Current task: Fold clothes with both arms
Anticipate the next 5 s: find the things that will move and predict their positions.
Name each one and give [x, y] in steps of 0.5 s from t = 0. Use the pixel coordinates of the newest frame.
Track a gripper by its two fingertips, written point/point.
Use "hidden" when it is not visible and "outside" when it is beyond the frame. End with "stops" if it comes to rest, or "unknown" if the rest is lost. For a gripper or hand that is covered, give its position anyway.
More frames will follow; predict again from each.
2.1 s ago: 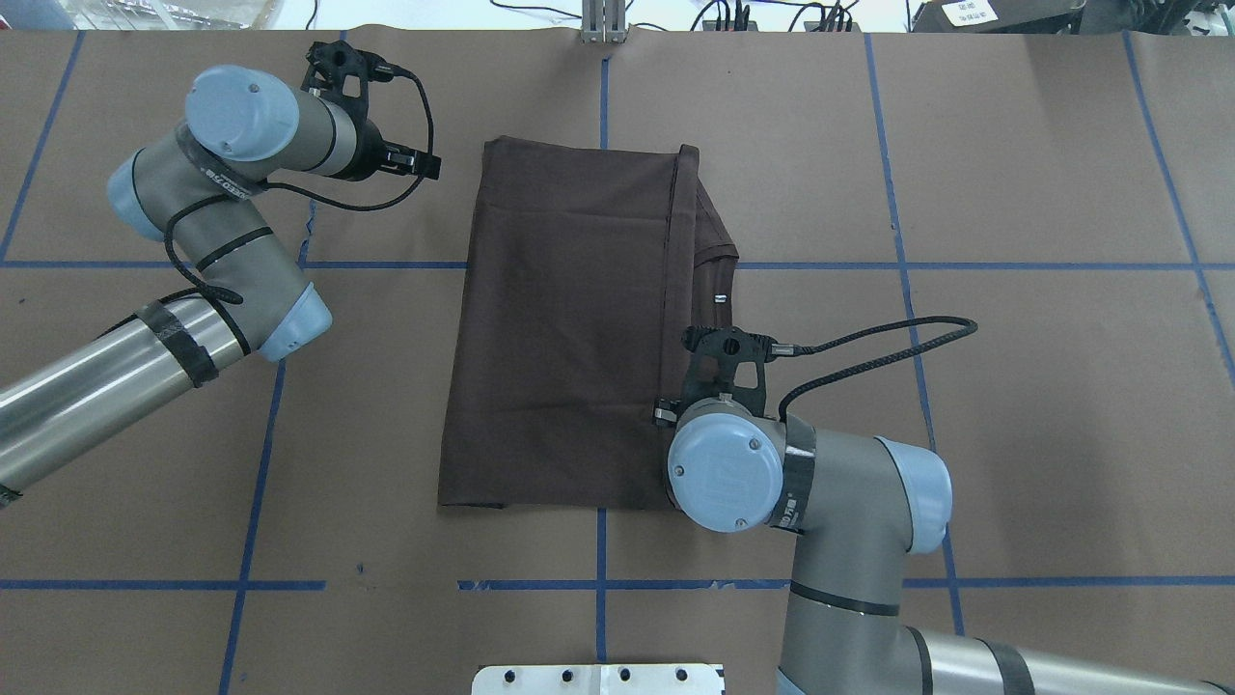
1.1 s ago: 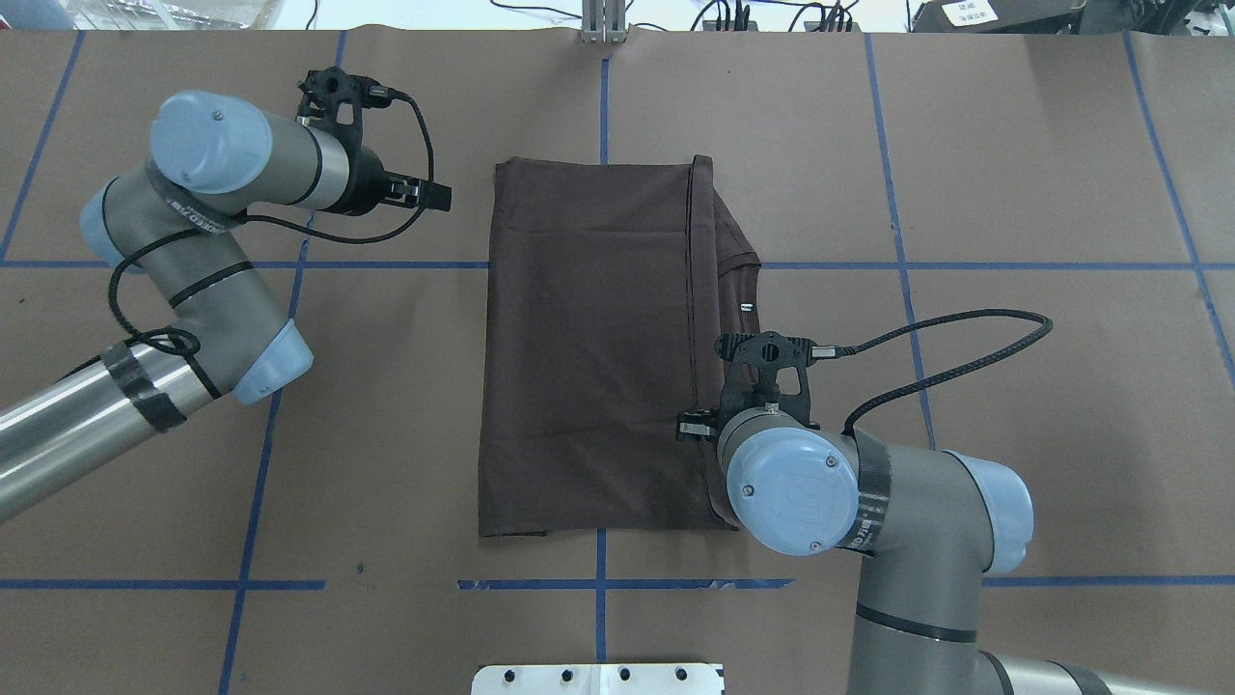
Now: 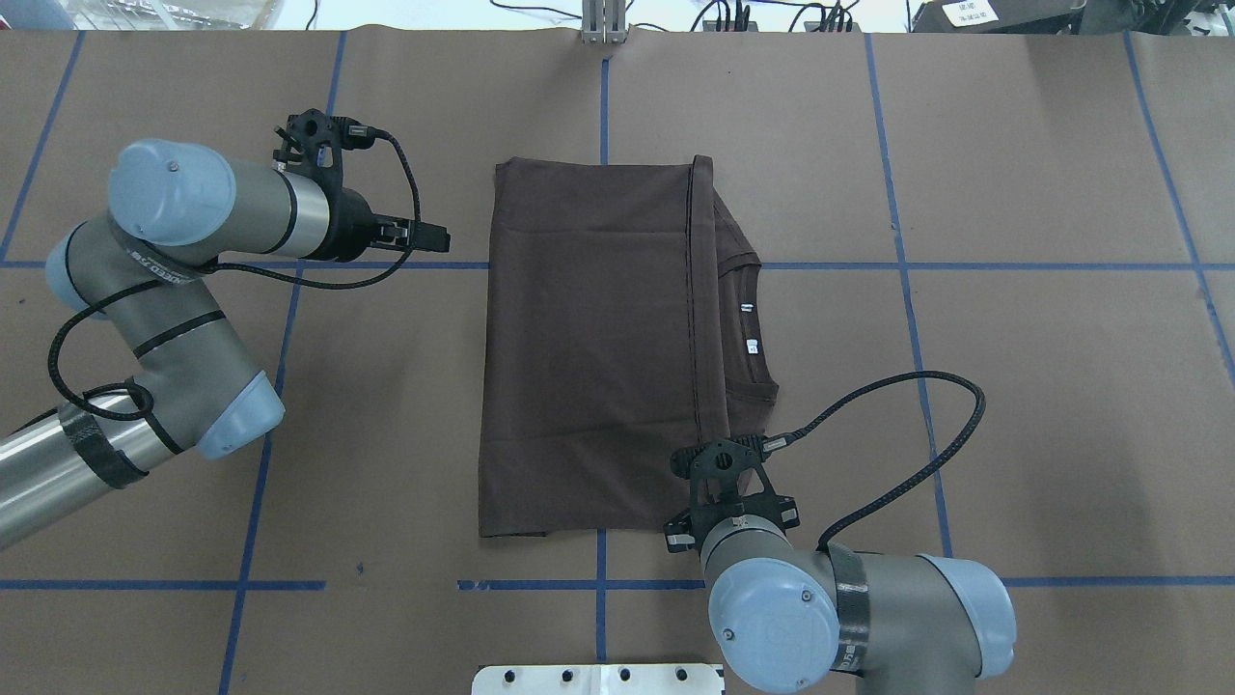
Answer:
dark brown T-shirt: [612, 346] [612, 346] [612, 346] [614, 346] [618, 347] [632, 356] stops
robot's left gripper: [384, 236]/[445, 243] [383, 237]/[444, 244] [384, 239]/[445, 246] [385, 241]/[446, 248] [386, 241]/[447, 248] [388, 242]/[449, 249] [395, 244]/[456, 250] [436, 322]/[498, 320] [475, 443]/[532, 430] [487, 515]/[536, 505] [497, 542]/[542, 534]
robot's right gripper: [712, 504]/[730, 500] [718, 509]/[736, 505] [716, 516]/[735, 511] [724, 514]/[731, 513] [760, 508]/[761, 507] [791, 517]/[793, 517] [745, 493]/[796, 492] [750, 414]/[823, 423] [762, 382]/[834, 395] stops

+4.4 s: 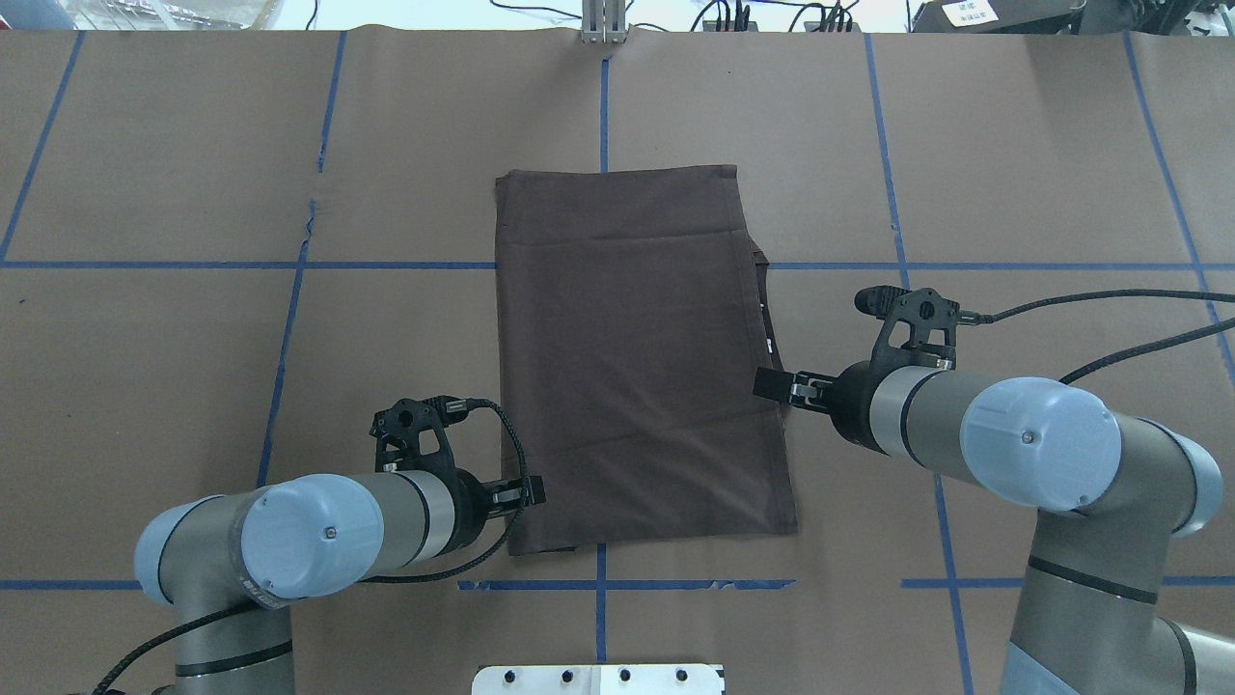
robot's left gripper: [486, 500]/[535, 490] [496, 538]/[542, 530] [499, 544]/[543, 536] [508, 553]/[538, 547] [525, 551]/[528, 550] [530, 545]/[531, 544] [532, 538]/[534, 537] [532, 531]/[534, 531] [532, 520]/[534, 519] stops
robot's right gripper: [763, 381]/[836, 394] [764, 381]/[836, 395] [766, 382]/[838, 395] [766, 382]/[838, 395] [766, 382]/[838, 395] [768, 382]/[839, 399] [759, 398]/[819, 427] [739, 443]/[798, 472] [738, 471]/[797, 498] [746, 479]/[801, 503] [734, 484]/[786, 506]

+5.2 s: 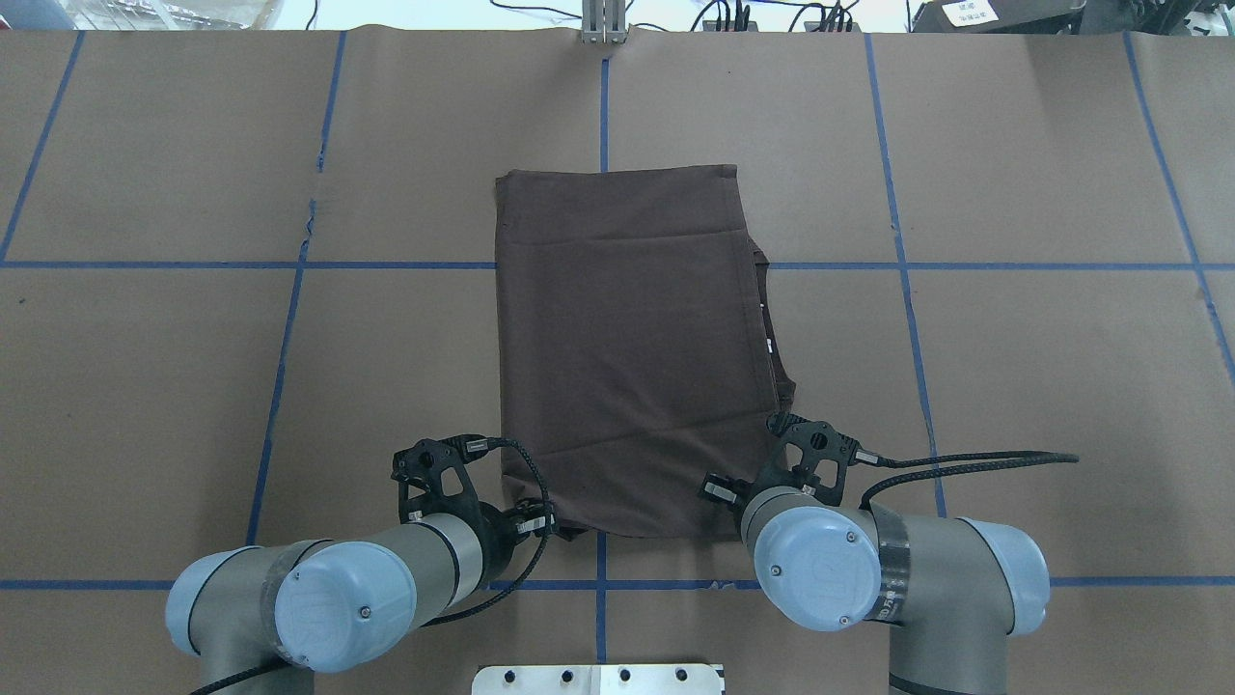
dark brown T-shirt: [637, 355] [637, 355] [637, 355] [639, 352] [631, 370] [618, 396] [606, 446] [606, 414] [611, 408] [618, 400] [625, 391]
robot's left gripper: [534, 513]/[535, 513] [535, 512]/[536, 512] [535, 512]/[536, 512] [535, 512]/[536, 512] [537, 506]/[538, 506] [515, 518]/[517, 518] [474, 532]/[476, 531] [503, 379]/[505, 379] [520, 297]/[521, 297] stops
robot's right gripper: [728, 488]/[781, 510] [729, 500]/[780, 521] [731, 504]/[767, 518] [735, 504]/[739, 506] [712, 487]/[715, 488] [705, 496]/[709, 498] [728, 529]/[732, 531] [727, 462]/[731, 464] [713, 393]/[717, 395] [716, 356]/[719, 357] [712, 335]/[716, 337]

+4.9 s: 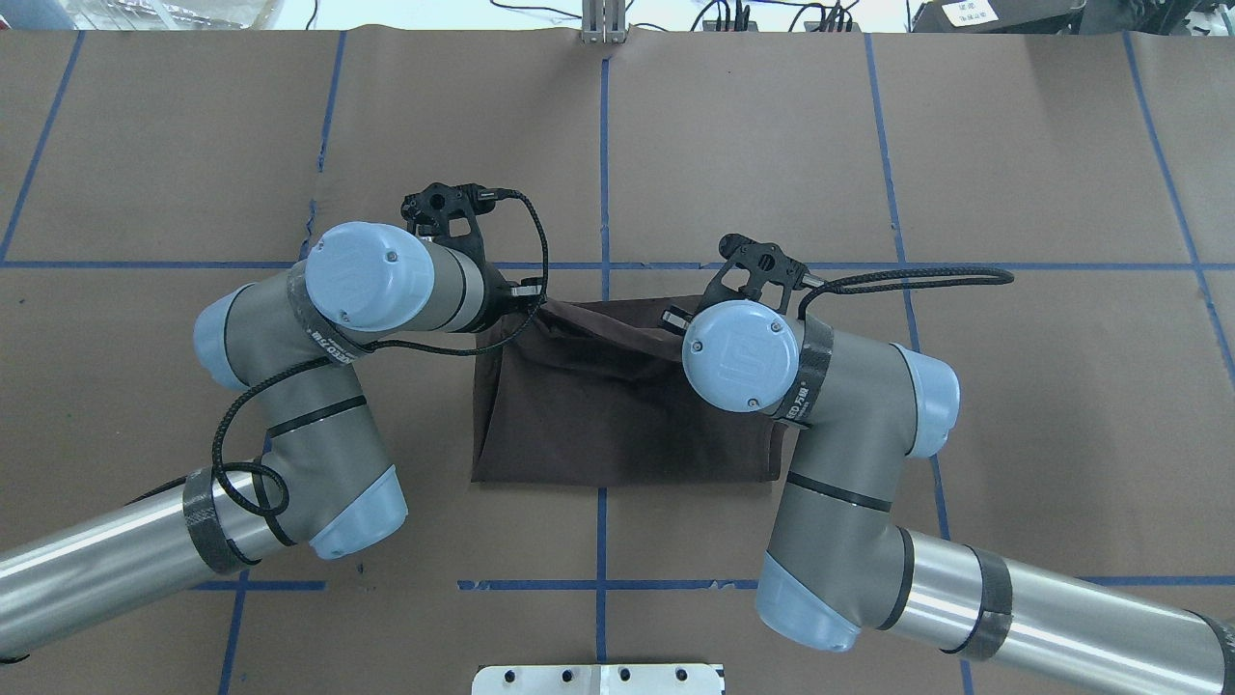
robot's left gripper: [515, 304]/[517, 304] [489, 298]/[529, 298] [458, 279]/[527, 287] [456, 280]/[525, 288] [453, 283]/[523, 290] [468, 306]/[536, 308] [500, 309]/[567, 309] [481, 286]/[546, 286] [445, 239]/[511, 241] [389, 206]/[460, 216] [186, 155]/[268, 184]
robot's right gripper: [712, 337]/[715, 338] [689, 312]/[724, 324] [640, 334]/[710, 350] [660, 344]/[728, 350] [700, 274]/[768, 279] [708, 192]/[780, 203] [713, 178]/[786, 190] [716, 179]/[788, 191] [723, 184]/[795, 196] [794, 181]/[870, 185] [1029, 164]/[1110, 153]

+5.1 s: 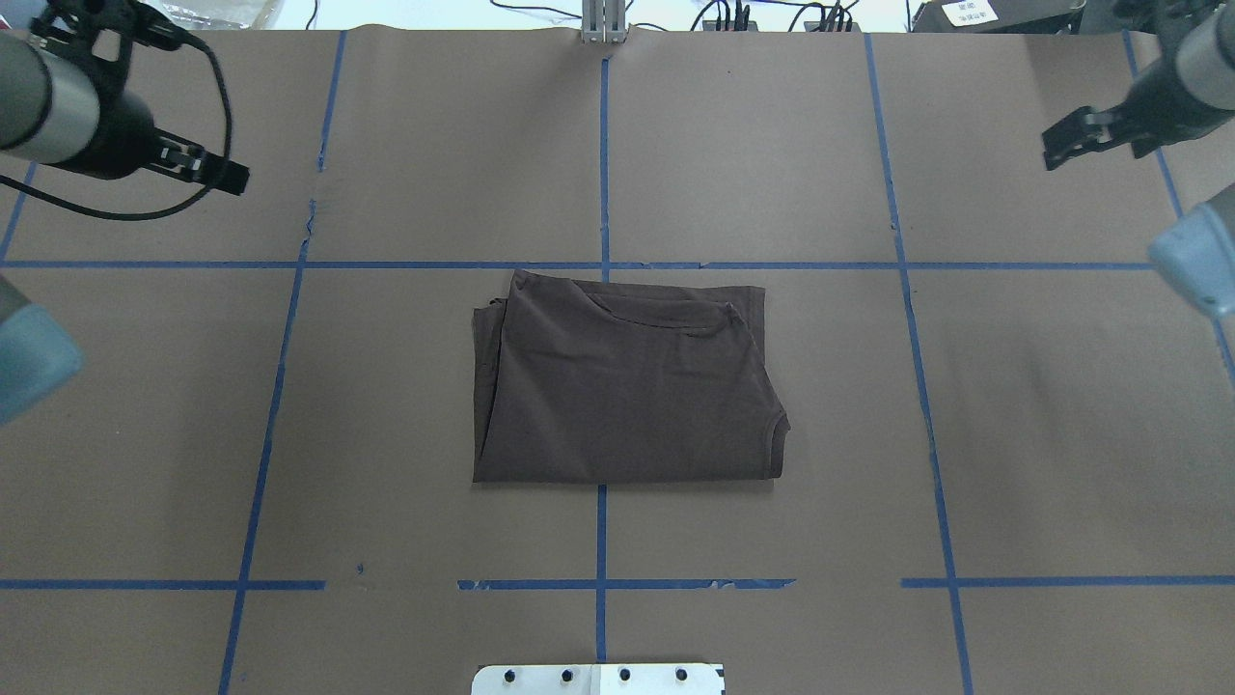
robot's left gripper: [156, 149]/[239, 181] outside outside outside outside outside outside stops
robot's right gripper: [1064, 162]/[1146, 150] outside outside outside outside outside outside outside outside outside outside

